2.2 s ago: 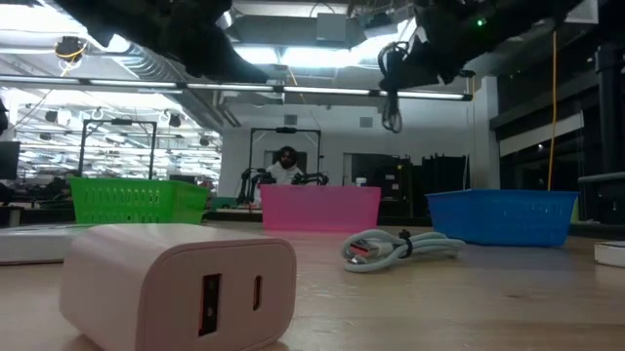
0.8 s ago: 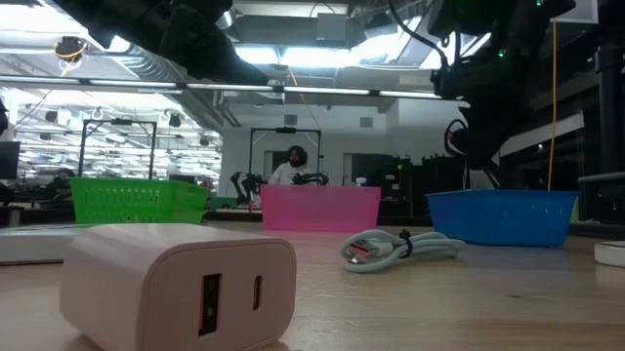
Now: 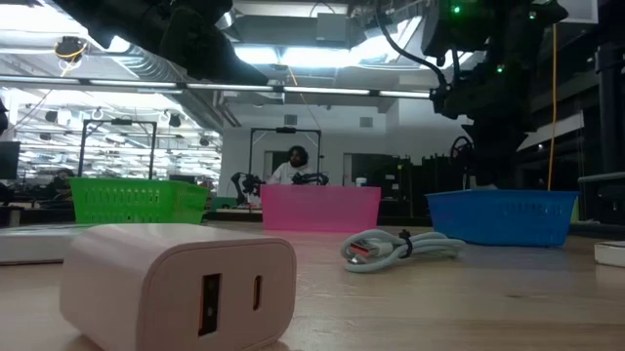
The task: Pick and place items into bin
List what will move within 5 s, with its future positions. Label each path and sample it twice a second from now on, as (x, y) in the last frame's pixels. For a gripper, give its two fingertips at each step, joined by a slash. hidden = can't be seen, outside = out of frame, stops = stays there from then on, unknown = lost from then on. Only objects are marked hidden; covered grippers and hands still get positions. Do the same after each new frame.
robot's left gripper: (267, 83)/(267, 83) (267, 83)/(267, 83) (267, 83)/(267, 83) (267, 83)/(267, 83) (264, 80)/(264, 80) (253, 57)/(253, 57) (273, 64)/(273, 64) (336, 74)/(336, 74) (423, 78)/(423, 78) (432, 66)/(432, 66) (430, 69)/(430, 69)
robot's right gripper: (482, 186)/(484, 186) (481, 186)/(486, 186) (474, 169)/(478, 170) (436, 112)/(436, 112) (427, 104)/(427, 104) (461, 90)/(461, 90) (521, 105)/(521, 105) (615, 120)/(615, 120) outside outside outside

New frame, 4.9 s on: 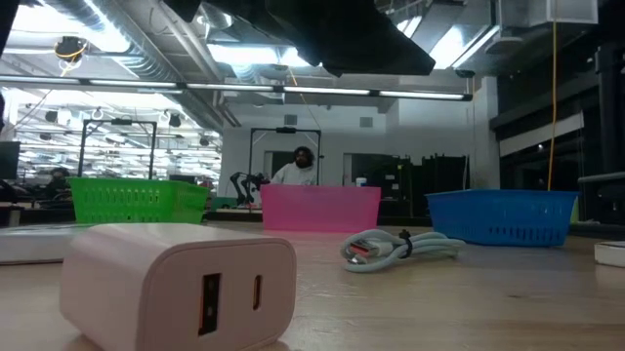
flat white product box: (617, 254) (617, 254) (620, 230) (620, 216) (616, 221) (607, 226) (578, 232) (547, 233) (535, 228) (537, 225) (552, 221)
robot's left gripper: (431, 68)/(431, 68) (430, 70)/(430, 70) (430, 70)/(430, 70) (426, 75)/(427, 74) (451, 129)/(454, 140) (463, 126)/(462, 151) (461, 140)/(451, 169) (450, 168)/(434, 199) (472, 189)/(453, 223) (494, 176)/(475, 211) (503, 179)/(488, 204)
robot's right gripper: outside outside outside outside outside outside outside outside outside stops

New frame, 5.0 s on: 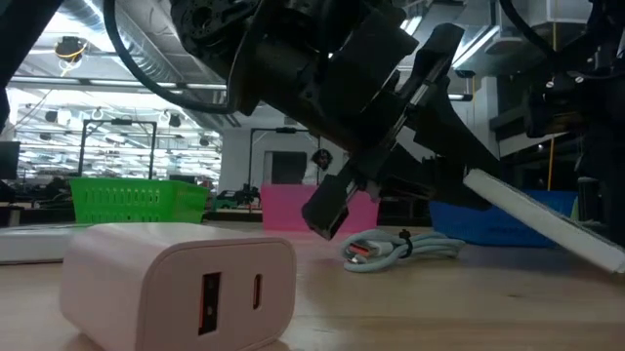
flat white product box: (552, 221) (566, 208) (543, 153) (478, 98) (393, 84) (348, 118) (336, 155) (324, 192) (323, 197) (321, 203) hidden
robot's left gripper: (503, 179)/(488, 204) (509, 179)/(504, 187) (500, 160)/(496, 168) (447, 20)/(445, 25) (363, 58)/(362, 62) (332, 94)/(332, 97) (326, 138)/(326, 140) (325, 168)/(325, 171) (329, 172)/(329, 177) (328, 171)/(329, 181) (327, 166)/(329, 176)
robot's right gripper: (623, 260)/(623, 260) (618, 253)/(618, 253) (577, 189)/(577, 189) (541, 79)/(541, 79) (528, 105)/(528, 105) (486, 87)/(486, 87) (460, 113)/(460, 113) (454, 126)/(454, 126) (435, 115)/(435, 115) (430, 113)/(430, 113) (428, 115)/(428, 115)

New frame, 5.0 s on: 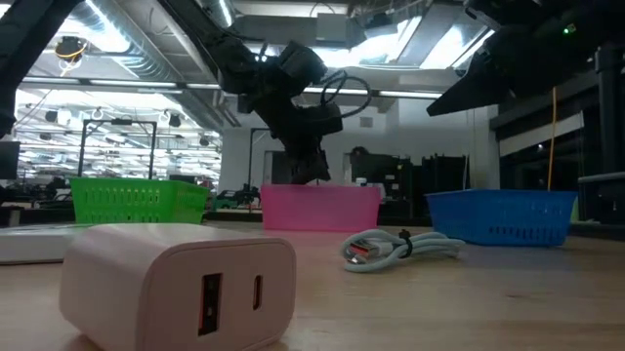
robot's left gripper: (327, 166)/(329, 176) (317, 86)/(318, 92) (253, 43)/(252, 44) (153, 34)/(153, 34) outside outside outside outside outside outside outside
robot's right gripper: (428, 115)/(428, 115) (427, 113)/(427, 113) (425, 110)/(425, 110) (413, 87)/(413, 87) (408, 92)/(408, 92) (402, 96)/(402, 96) (395, 102)/(395, 102) stops

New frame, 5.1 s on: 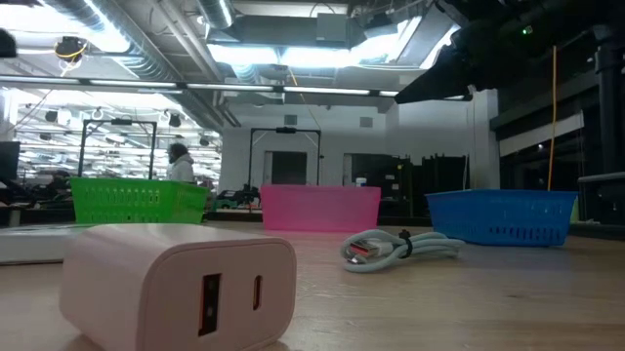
red coiled cable: hidden (37, 51) (143, 40) (250, 17) (324, 17) (367, 20) (374, 18) (376, 21) (390, 36) (425, 75) (459, 122)
robot's left gripper: outside (33, 24)/(32, 23) outside outside outside outside outside outside (344, 4)/(341, 3) (311, 60)/(311, 60) (307, 96)/(307, 96)
robot's right gripper: (395, 102)/(395, 102) (395, 102)/(395, 102) (386, 82)/(386, 82) (384, 58)/(381, 62) (381, 15)/(375, 21) (377, 7)/(372, 13) (364, 17)/(361, 21) (363, 23)/(363, 23) (383, 49)/(383, 49) (417, 98)/(417, 98) (461, 130)/(461, 130)

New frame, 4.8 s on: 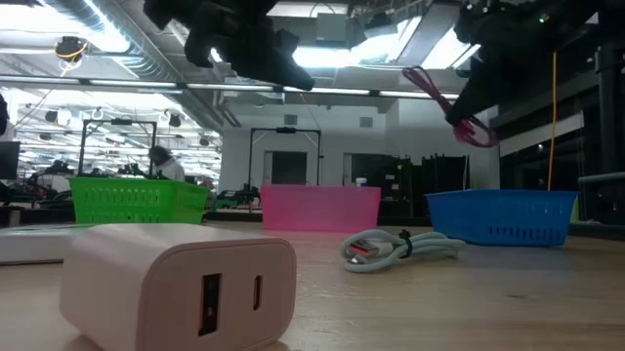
red coiled cable: (449, 107) (475, 144) (478, 169) (485, 175) (476, 200) (476, 200) (476, 200) hidden hidden hidden (476, 200)
white coiled USB cable: (401, 250) (401, 250) (401, 250) (401, 250) (401, 250) (401, 250) (401, 250) (401, 250) (401, 250) (396, 197) (390, 132)
robot's left gripper: (311, 86)/(311, 86) (308, 95)/(307, 95) (307, 99)/(306, 99) (302, 104)/(302, 104) (301, 105)/(301, 105) (266, 93)/(266, 93) (246, 53)/(246, 53) (230, 35)/(229, 35) stops
robot's right gripper: (449, 122)/(449, 122) (476, 157)/(476, 157) (482, 185)/(482, 185) (493, 190)/(494, 190) (488, 182)/(490, 182) (414, 97)/(412, 101) (434, 145)/(421, 146) (440, 218)/(405, 206) (443, 272)/(406, 254) (410, 258)/(408, 257) (394, 164)/(394, 164)

